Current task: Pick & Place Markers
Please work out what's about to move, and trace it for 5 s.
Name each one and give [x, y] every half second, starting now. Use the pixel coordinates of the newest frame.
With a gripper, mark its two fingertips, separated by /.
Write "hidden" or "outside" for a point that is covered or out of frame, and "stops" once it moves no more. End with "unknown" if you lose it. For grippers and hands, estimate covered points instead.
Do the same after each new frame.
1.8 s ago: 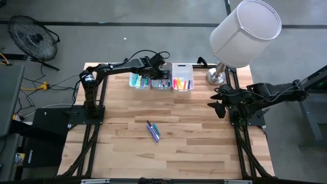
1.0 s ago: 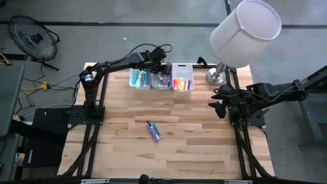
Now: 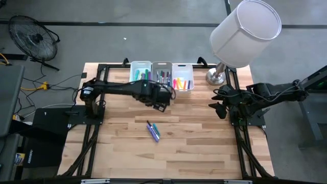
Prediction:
robot's left gripper: [148, 99]/[155, 102] [142, 109]/[149, 111] [137, 111]/[144, 113] [147, 124]/[154, 122] [149, 130]/[156, 128] [148, 135]/[155, 132] [146, 133]/[152, 130] stops
robot's right gripper: [209, 105]/[211, 99] [210, 105]/[213, 99] [210, 102]/[214, 97] [216, 105]/[219, 98] [218, 105]/[220, 98] stops

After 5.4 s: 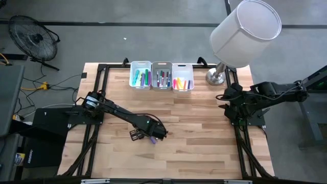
purple marker: [150, 135] [150, 135] [150, 135] [150, 135] [150, 135] [149, 133] [149, 128] [151, 121] [150, 97] [142, 77] [140, 77]
robot's left gripper: [144, 133]/[151, 131] [143, 135]/[149, 132] [143, 135]/[150, 133] [146, 138]/[152, 136] [148, 137]/[150, 136] [148, 133]/[150, 132] [149, 130]/[151, 129] [152, 121]/[153, 121] [150, 99]/[152, 99] [140, 75]/[142, 75] [138, 72]/[140, 72]
robot's right gripper: [219, 106]/[221, 99] [219, 106]/[221, 99] [219, 106]/[221, 99] [220, 106]/[222, 99] [221, 106]/[223, 99] [222, 106]/[224, 98] [223, 104]/[225, 97] [223, 104]/[225, 96] [223, 104]/[225, 96] [222, 99]/[225, 93] [221, 94]/[226, 89]

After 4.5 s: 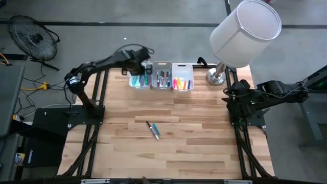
robot's left gripper: [140, 75]/[142, 75] [138, 72]/[140, 72] [139, 76]/[141, 76] [138, 77]/[143, 77] [140, 83]/[145, 83] [144, 103]/[150, 102] [149, 121]/[154, 119] [146, 124]/[151, 122] [147, 125]/[151, 123] [148, 129]/[153, 126] [149, 132]/[153, 131]
robot's right gripper: [222, 99]/[225, 93] [221, 94]/[226, 89] [222, 93]/[227, 88] [222, 94]/[227, 89] [222, 95]/[226, 90] [222, 99]/[226, 93] [222, 100]/[226, 94] [222, 102]/[225, 96] stops

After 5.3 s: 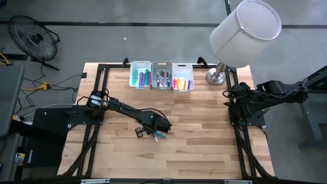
grey marker with black cap: [154, 131] [153, 128] [162, 106] [163, 82] [163, 76] [163, 77] hidden hidden hidden hidden [162, 79]
robot's left gripper: [151, 132]/[152, 132] [151, 129]/[152, 129] [163, 109]/[164, 109] [163, 77]/[164, 77] [161, 71]/[161, 71] [164, 74]/[165, 74] [163, 74]/[168, 76] [159, 74]/[164, 77] [150, 85]/[154, 90] [143, 104]/[145, 109] [136, 112]/[136, 117]
robot's right gripper: [224, 104]/[227, 97] [224, 104]/[227, 98] [224, 103]/[226, 97] [223, 101]/[227, 94] [222, 96]/[227, 90] [222, 93]/[227, 89] [220, 96]/[225, 92] [212, 104]/[217, 99] [206, 110]/[210, 105] [180, 136]/[182, 129] [163, 137]/[165, 129]

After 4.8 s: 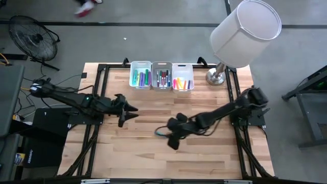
robot's left gripper: [139, 110]/[139, 115] [132, 112]/[131, 117] [127, 111]/[125, 116] stops
robot's right gripper: [167, 137]/[169, 130] [161, 139]/[163, 132] [162, 139]/[164, 132] [162, 137]/[163, 130] [163, 138]/[164, 133] [163, 136]/[164, 135] [165, 134]/[165, 133] [163, 134]/[164, 133] [167, 131]/[167, 130] [175, 109]/[175, 108] [180, 85]/[181, 85]

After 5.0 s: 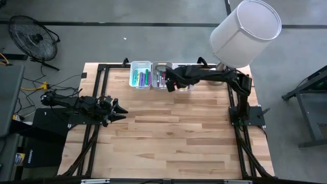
robot's right gripper: [180, 85]/[181, 85] [179, 85]/[183, 84] [178, 83]/[185, 80] [187, 95]/[191, 90] [204, 106]/[206, 103] [210, 110]/[210, 108] [213, 107]/[213, 106] [206, 108]/[206, 108] [207, 100]/[207, 100] [206, 104]/[206, 104] [205, 105]/[205, 105]

